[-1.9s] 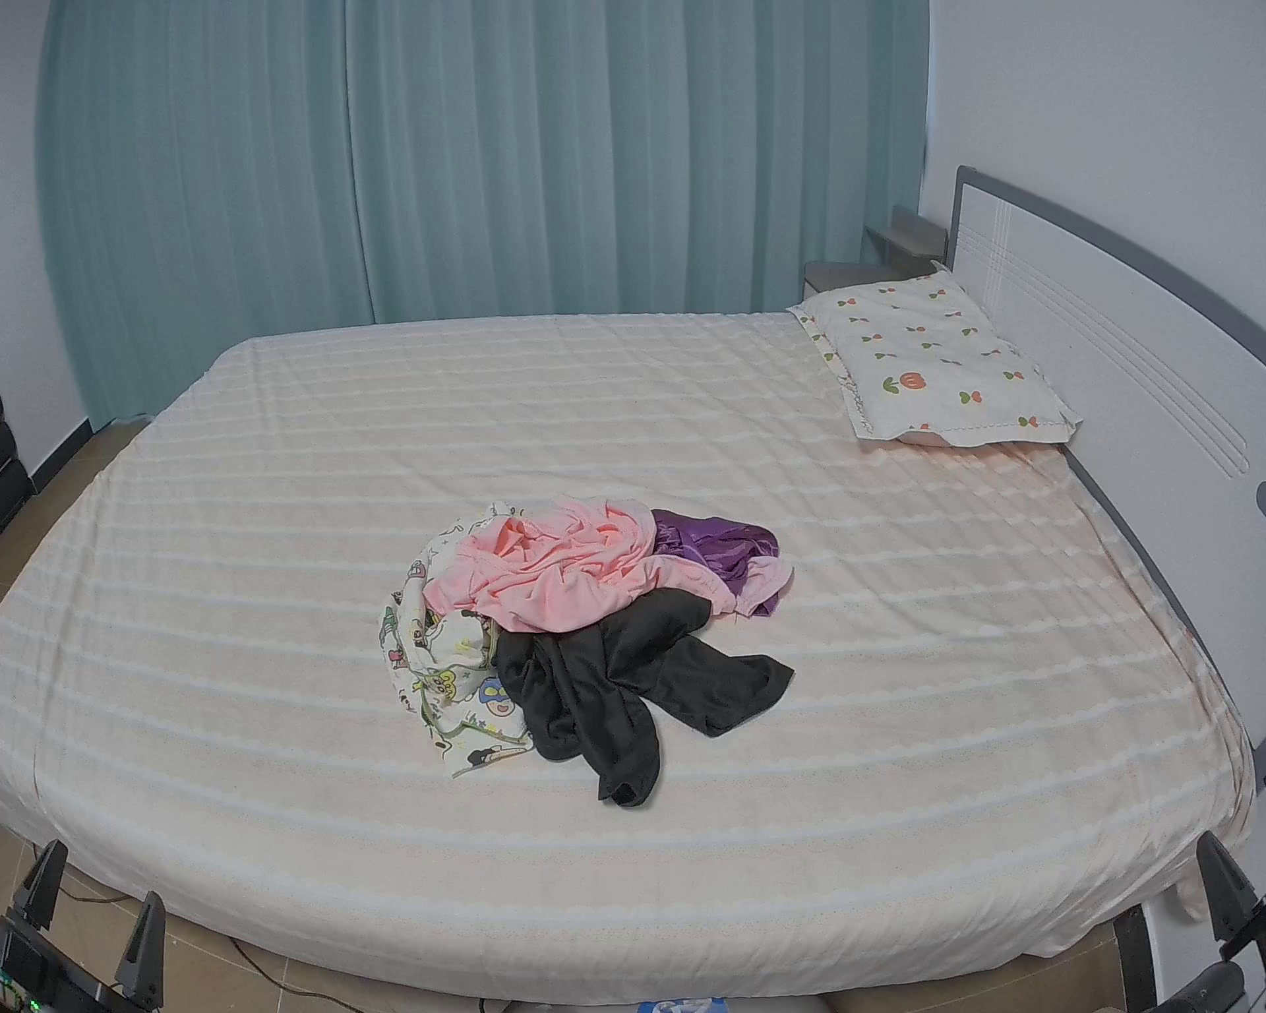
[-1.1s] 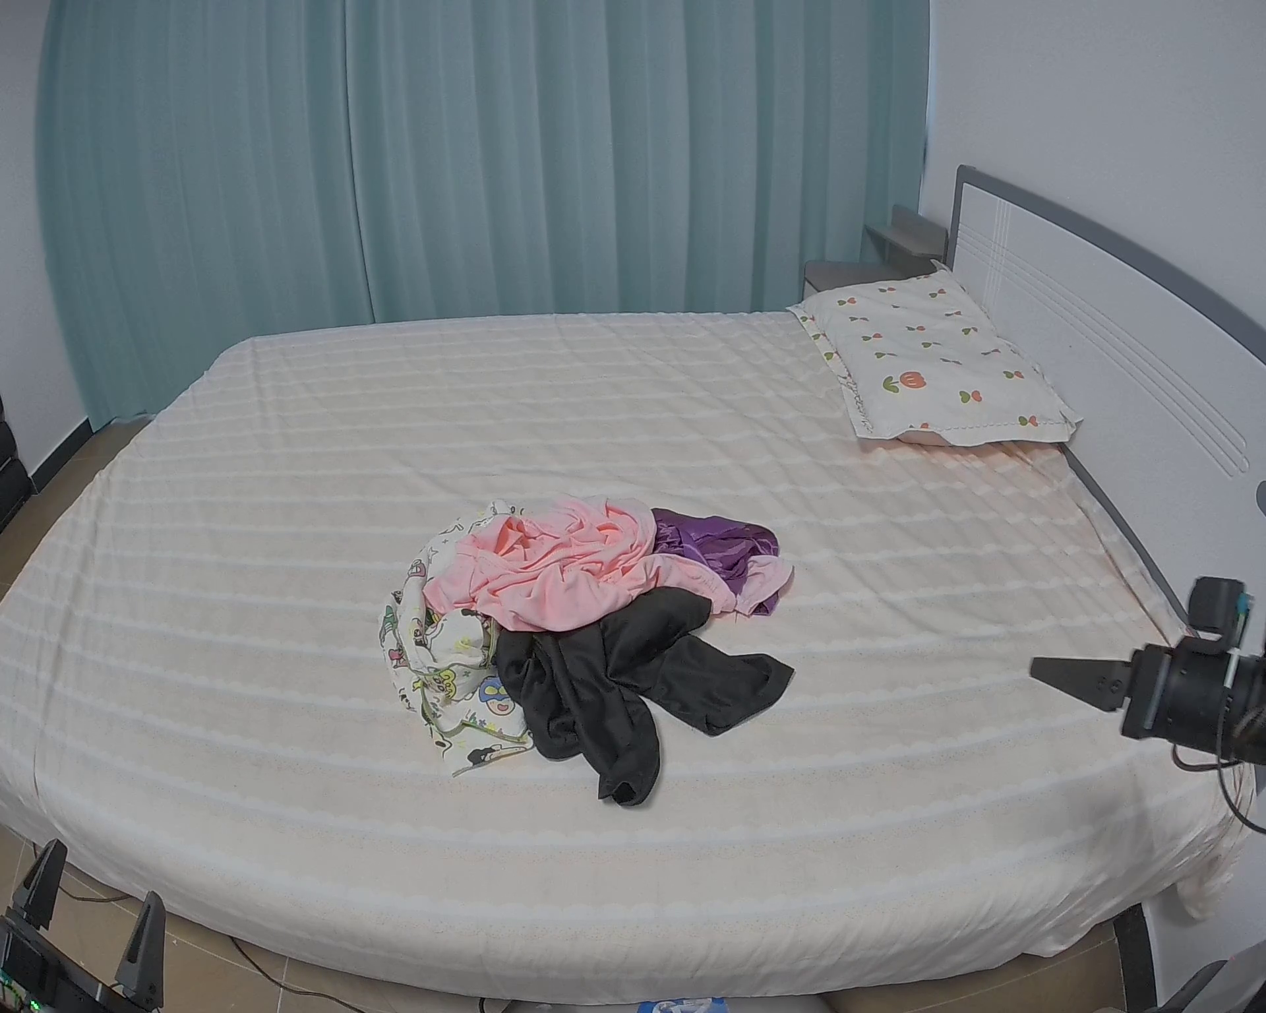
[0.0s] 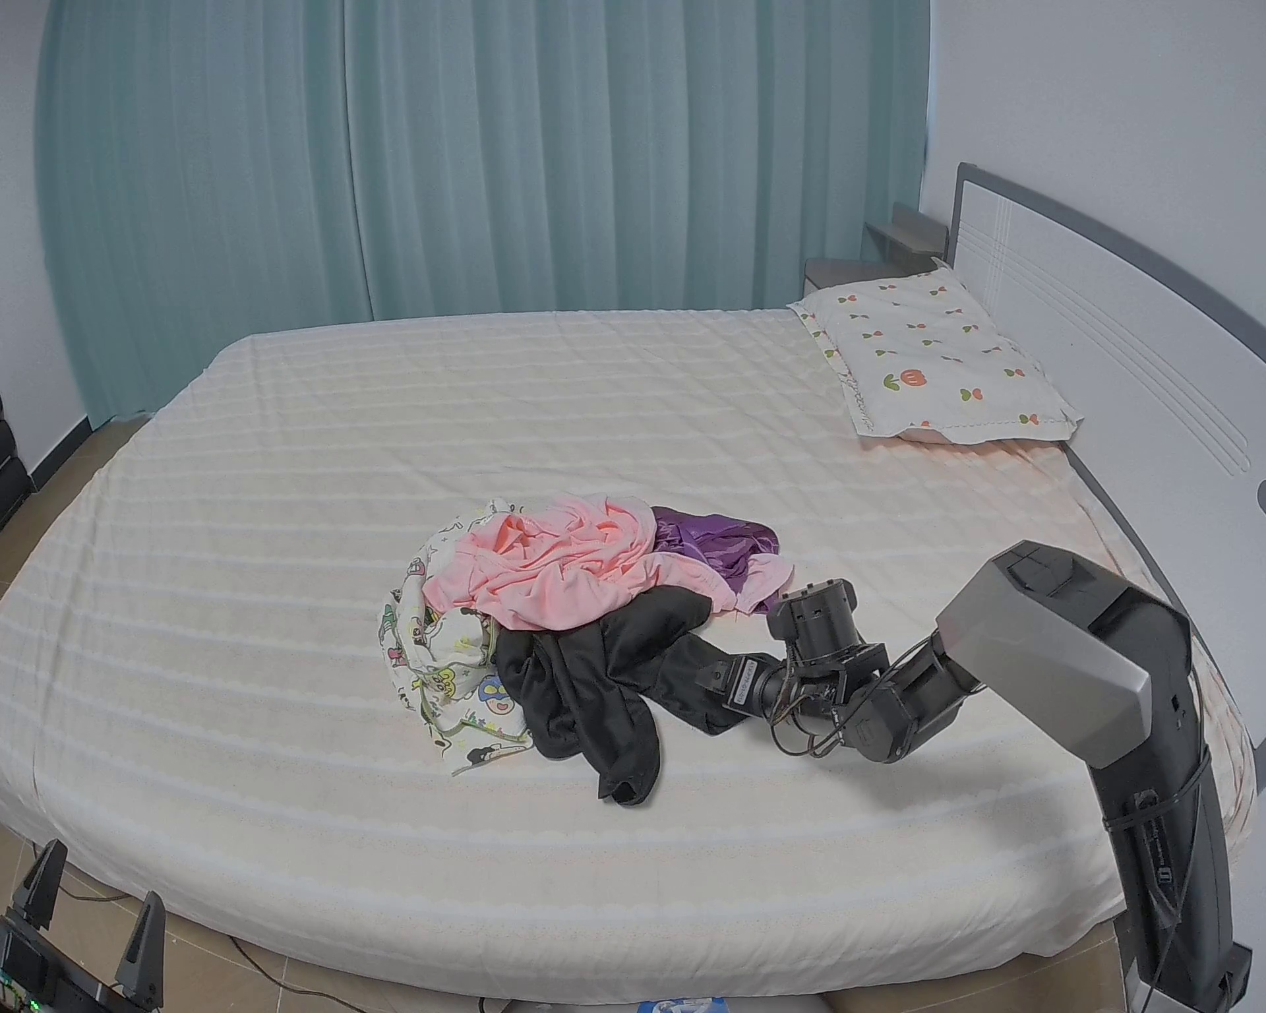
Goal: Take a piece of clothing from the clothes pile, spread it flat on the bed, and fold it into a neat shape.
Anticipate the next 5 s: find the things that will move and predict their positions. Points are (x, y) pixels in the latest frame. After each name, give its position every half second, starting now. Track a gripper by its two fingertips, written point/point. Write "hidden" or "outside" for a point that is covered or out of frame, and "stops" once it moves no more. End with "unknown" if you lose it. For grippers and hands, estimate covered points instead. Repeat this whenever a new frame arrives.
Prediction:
black shirt: (625, 683) (625, 683) (630, 683) (639, 683) (641, 683) (641, 683) (641, 684) (641, 685) (657, 666) (672, 647) (669, 663)
robot's left gripper: (62, 844)/(154, 895) (62, 844)/(154, 895) (56, 839)/(143, 885) (115, 735)/(209, 796) (304, 748)/(407, 782) (497, 720)/(600, 716) (570, 728)/(665, 720) (586, 749)/(676, 742) (621, 736)/(628, 734) (582, 576)/(590, 572) (478, 516)/(485, 510)
robot's right gripper: (702, 670)/(776, 697) (726, 660)/(731, 663) (771, 704)/(776, 707) (793, 700)/(797, 703) (787, 703)/(790, 706) (775, 716)/(778, 719) (774, 720)/(778, 723) (774, 721)/(778, 723) (773, 714)/(777, 717) (827, 559)/(830, 562) (892, 448)/(896, 451)

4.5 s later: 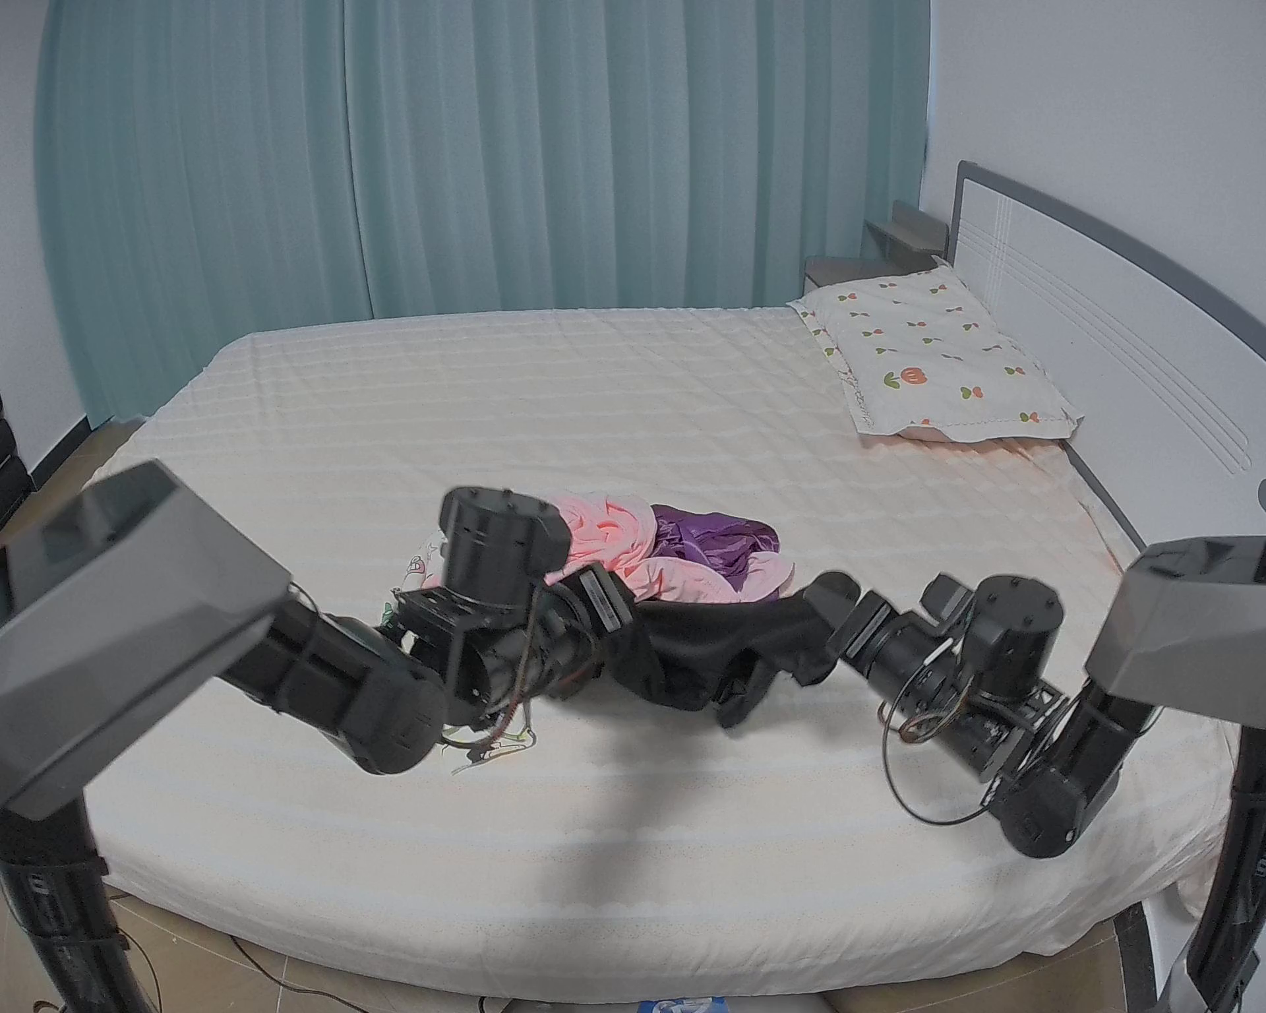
black shirt: (672, 647) (669, 663) (665, 679) (664, 688) (669, 686) (674, 684) (675, 681) (672, 677) (663, 663) (663, 657) (656, 643)
pink garment: (582, 566) (584, 567) (586, 567) (588, 563) (588, 550) (588, 538) (589, 530) (594, 528) (655, 528) (728, 526) (792, 521)
white cartoon-print garment: (453, 649) (453, 649) (453, 649) (455, 641) (459, 621) (464, 601) (469, 589) (473, 588) (536, 588) (611, 584) (695, 581)
purple garment: (716, 552) (714, 552) (711, 552) (709, 546) (706, 533) (704, 519) (704, 510) (708, 509) (764, 509) (831, 506) (889, 504)
robot's left gripper: (582, 576)/(590, 572) (478, 516)/(485, 510) (493, 580)/(500, 573) (525, 633)/(532, 627) (536, 645)/(542, 639) (543, 657)/(550, 652) (547, 669)/(555, 664) (515, 646)/(522, 640) (478, 608)/(485, 601) (443, 583)/(449, 576) (410, 555)/(416, 548)
robot's right gripper: (827, 559)/(830, 562) (892, 448)/(896, 451) (852, 570)/(856, 572) (830, 629)/(833, 632) (836, 627)/(839, 629) (829, 634)/(832, 636) (810, 643)/(814, 645) (809, 633)/(812, 636) (800, 574)/(804, 576) (761, 533)/(766, 535) (730, 480)/(735, 482)

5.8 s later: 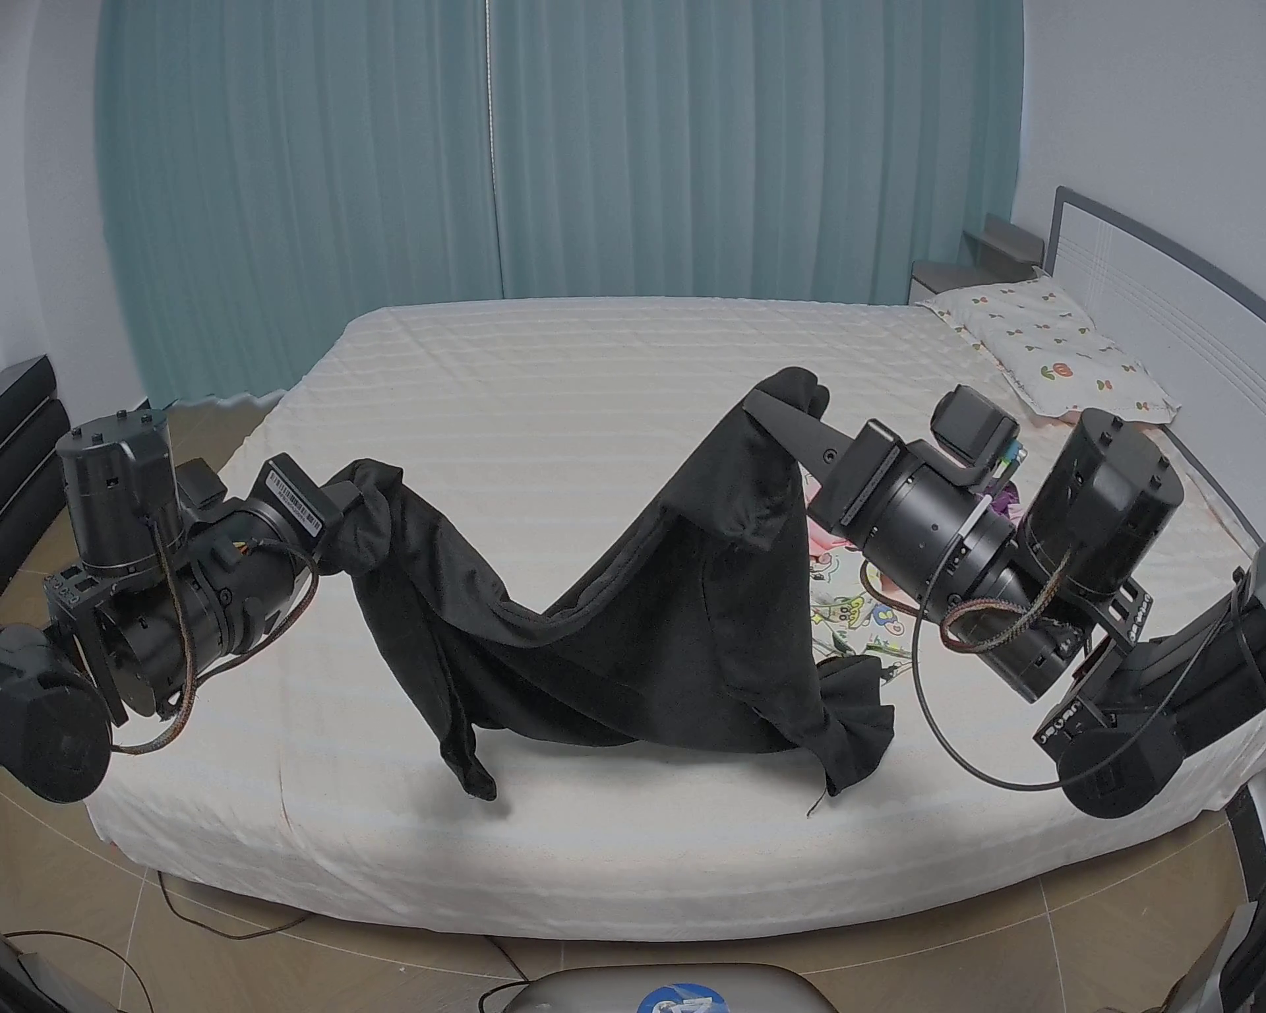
black shirt: (633, 617) (647, 645) (661, 672) (697, 634) (714, 602) (689, 644) (691, 700) (693, 750) (694, 770) stops
pink garment: (894, 514) (920, 509) (947, 505) hidden hidden (957, 512) (969, 551) (978, 570) stops
white cartoon-print garment: (829, 574) (854, 566) (880, 557) hidden hidden (895, 565) (909, 613) (917, 637) stops
purple garment: (969, 499) (989, 494) (1009, 490) hidden hidden (1017, 491) hidden hidden hidden (1054, 550) (1054, 550)
robot's left gripper: (348, 496)/(353, 488) (369, 519)/(374, 511) (450, 646)/(458, 639) (394, 527)/(399, 516) (378, 485)/(383, 475) (435, 486)/(440, 478) (449, 528)/(453, 521) (460, 562)/(466, 554) (404, 596)/(446, 524) (369, 583)/(417, 518) (385, 667)/(428, 592)
robot's right gripper: (766, 400)/(770, 403) (763, 472)/(767, 475) (809, 573)/(813, 574) (1077, 276)/(1075, 284) (987, 218)/(988, 226) (846, 301)/(848, 306) (796, 370)/(799, 373) (757, 441)/(808, 484) (784, 495)/(840, 534) (799, 500)/(856, 533) (824, 597)/(876, 641)

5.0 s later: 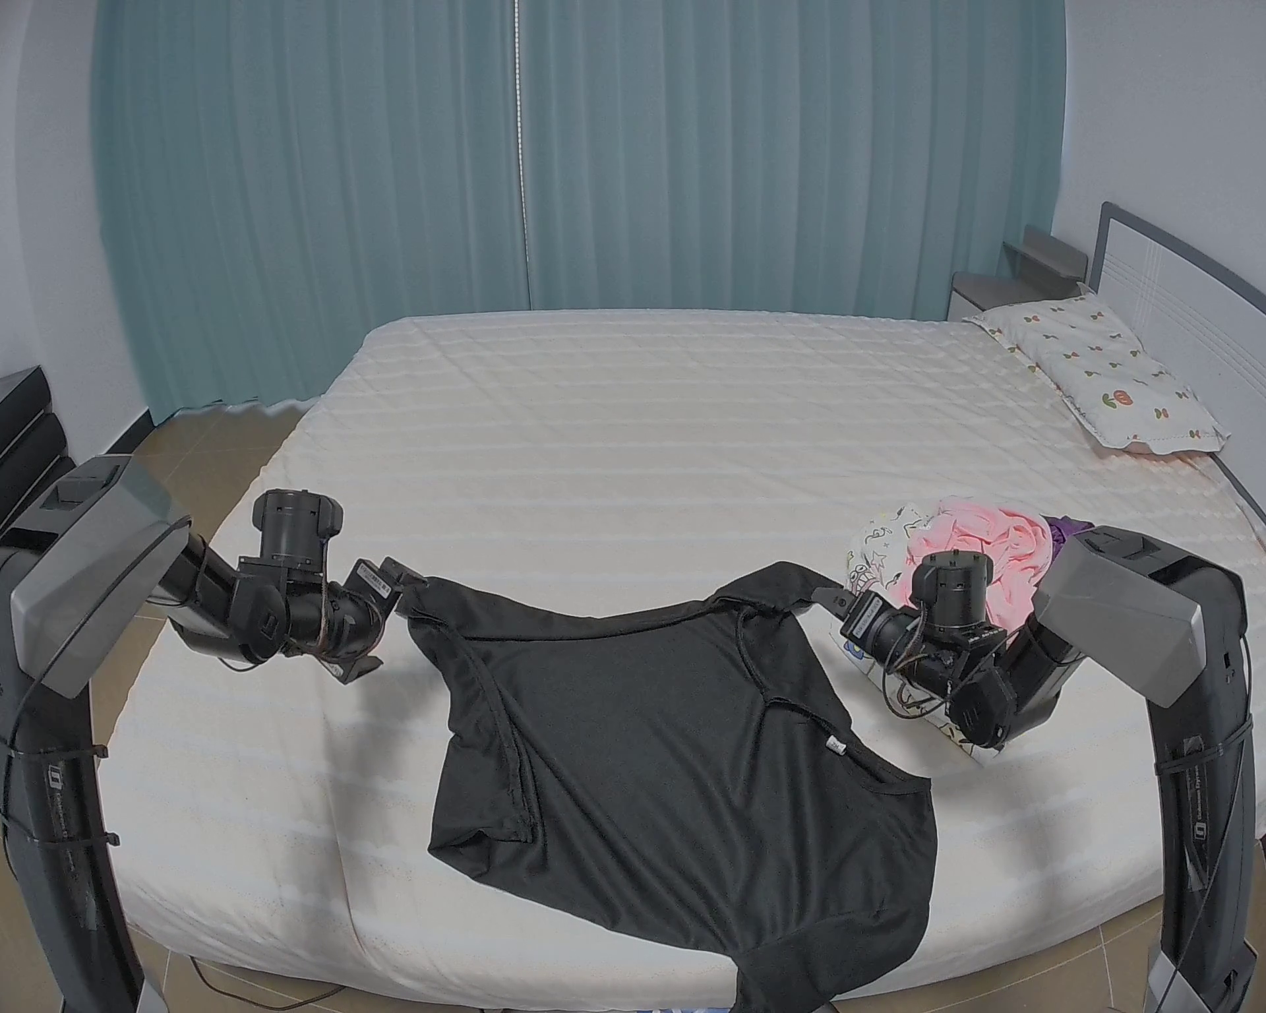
pink garment: (979, 572) (992, 564) (1020, 546) stops
white cartoon-print garment: (918, 639) (931, 631) (979, 607) (993, 605) stops
robot's left gripper: (385, 667)/(428, 592) (402, 684)/(436, 599) (402, 692)/(436, 607) (401, 694)/(435, 609) (395, 700)/(432, 616) (394, 708)/(437, 627) (386, 735)/(441, 664) (438, 777)/(510, 722) (447, 799)/(539, 770) (460, 813)/(469, 811) (398, 830)/(403, 829)
robot's right gripper: (824, 597)/(876, 641) (852, 593)/(898, 640) (1027, 519)/(1063, 569) (975, 548)/(1017, 593) (953, 591)/(1010, 626) (1039, 564)/(1093, 603) (996, 598)/(1047, 641) (922, 646)/(968, 692) (896, 688)/(945, 731) stops

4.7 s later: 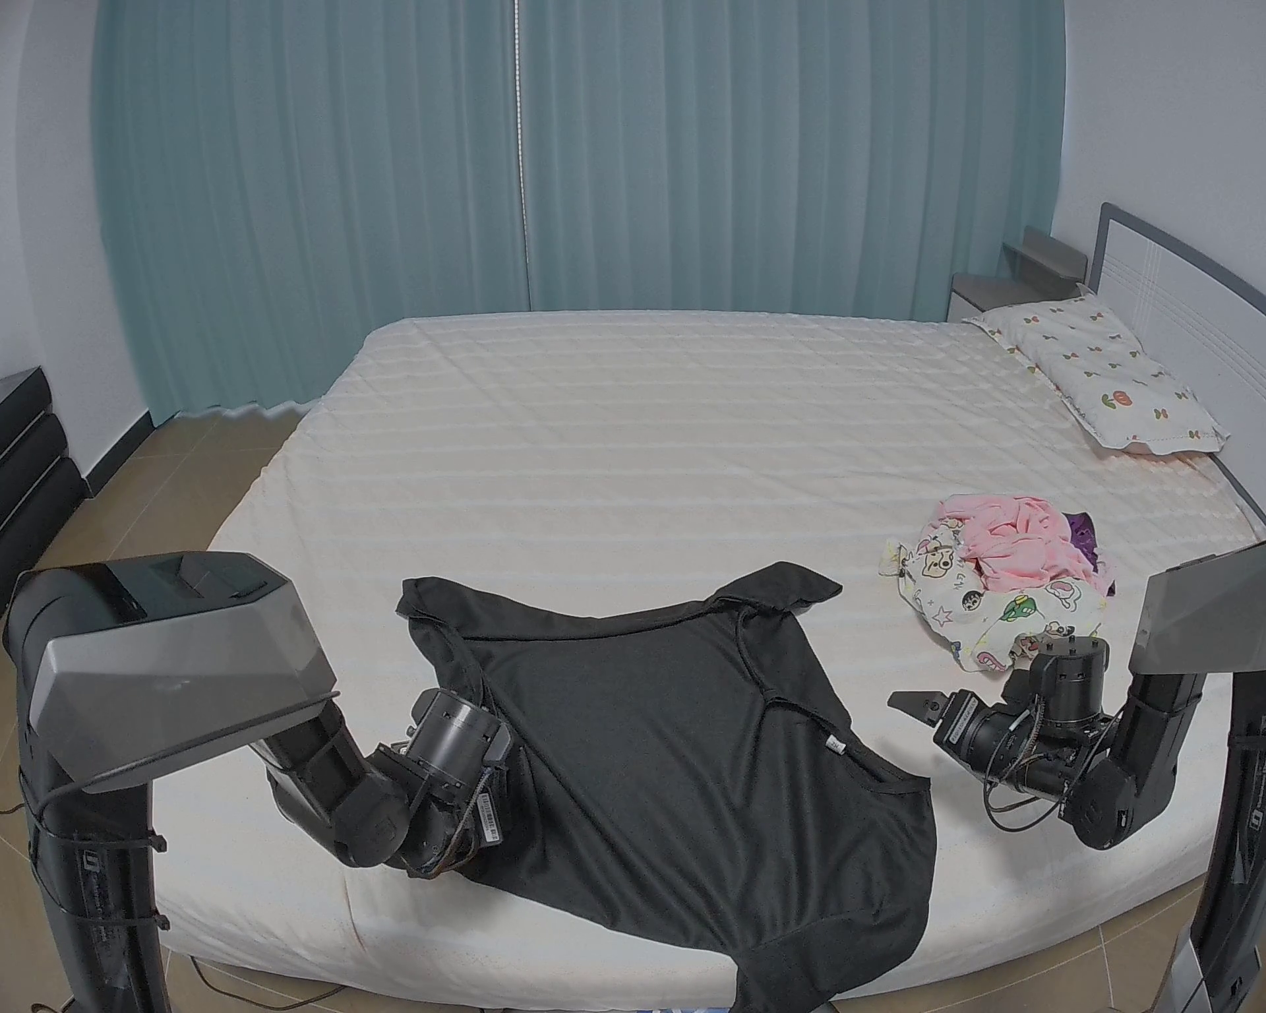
black shirt: (688, 774) (670, 775) (656, 781) stops
robot's left gripper: (444, 821)/(449, 820) (347, 844)/(352, 844) (312, 888)/(318, 889) (258, 890)/(345, 897) (252, 866)/(343, 863) (272, 834)/(357, 811) (345, 791)/(412, 733) (390, 758)/(437, 681) (393, 768)/(439, 692) stops
robot's right gripper: (895, 693)/(944, 735) (896, 693)/(945, 736) (891, 725)/(943, 762) (884, 779)/(936, 800) (933, 803)/(937, 804) (924, 778)/(984, 791) (834, 676)/(888, 724) (753, 662)/(812, 714) (748, 650)/(806, 702) (803, 651)/(807, 655) (863, 633)/(866, 637)

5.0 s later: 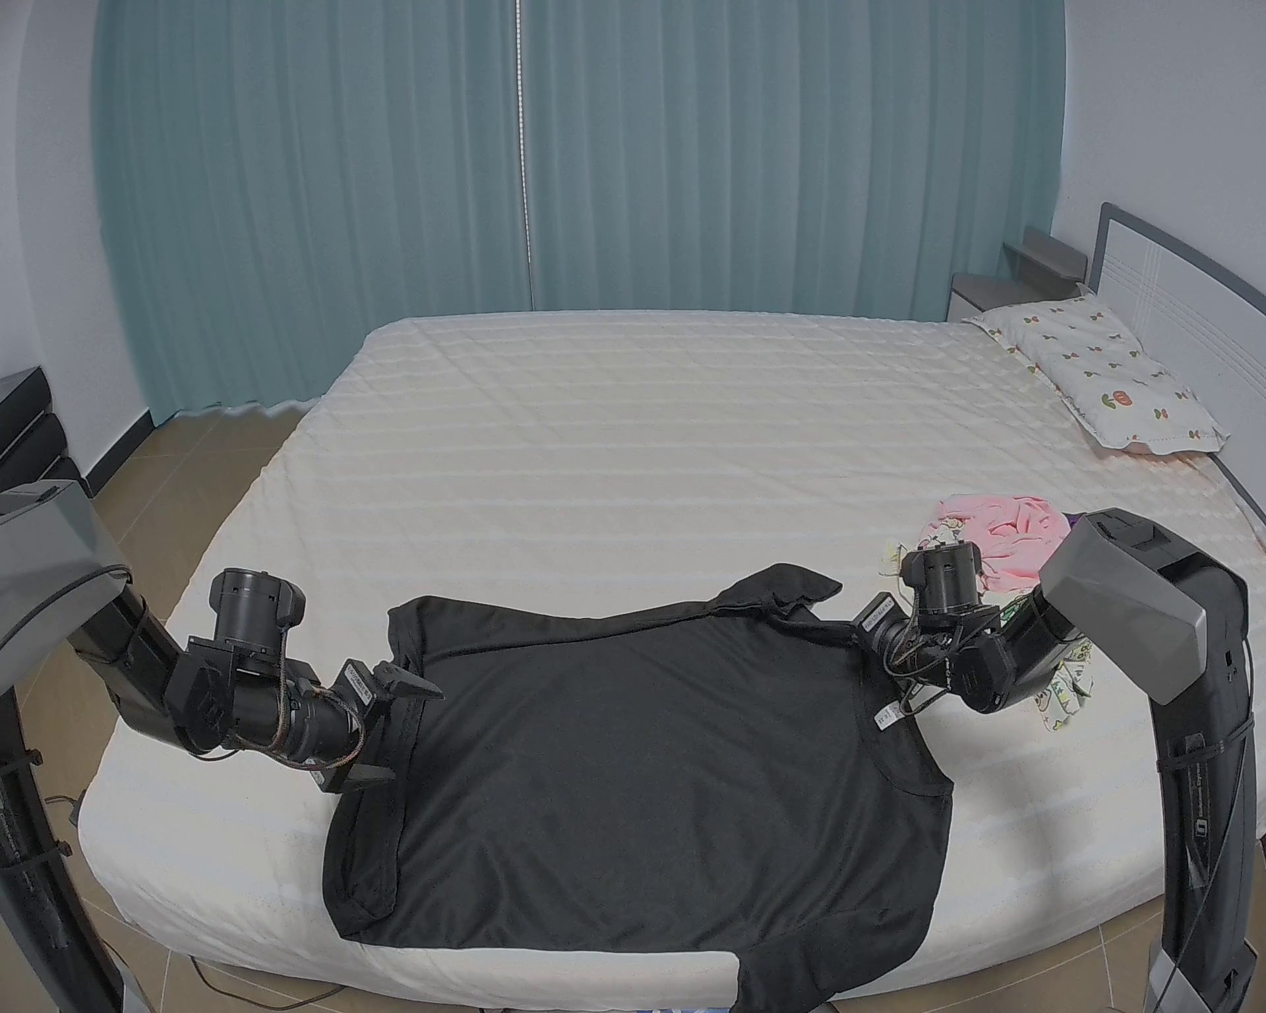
black shirt: (653, 782) (654, 782) (655, 782) (652, 761) (650, 747) (650, 737) (649, 726) (645, 724) stops
pink garment: (1021, 544) (1021, 544) (1021, 544) (1014, 531) (1010, 523) (1006, 516) stops
white cartoon-print garment: (991, 609) (991, 609) (991, 609) (988, 597) (984, 588) (981, 581) stops
purple garment: (1074, 544) (1074, 544) (1074, 544) (1069, 533) (1065, 525) (1061, 520) stops
robot's left gripper: (394, 771)/(441, 695) (394, 772)/(441, 696) (394, 772)/(441, 696) (389, 775)/(436, 698) (358, 798)/(419, 740) (416, 768)/(475, 702) (422, 781)/(486, 725) (350, 775)/(412, 723) (304, 789)/(363, 735) (300, 801)/(353, 743) (314, 828)/(356, 801)
robot's right gripper: (863, 633)/(866, 637) (885, 630)/(902, 655) (868, 605)/(912, 664) (899, 691)/(954, 736) (912, 736)/(967, 773) (906, 746)/(961, 781) (899, 752)/(955, 786) (901, 755)/(957, 789) (901, 759)/(957, 793) stops

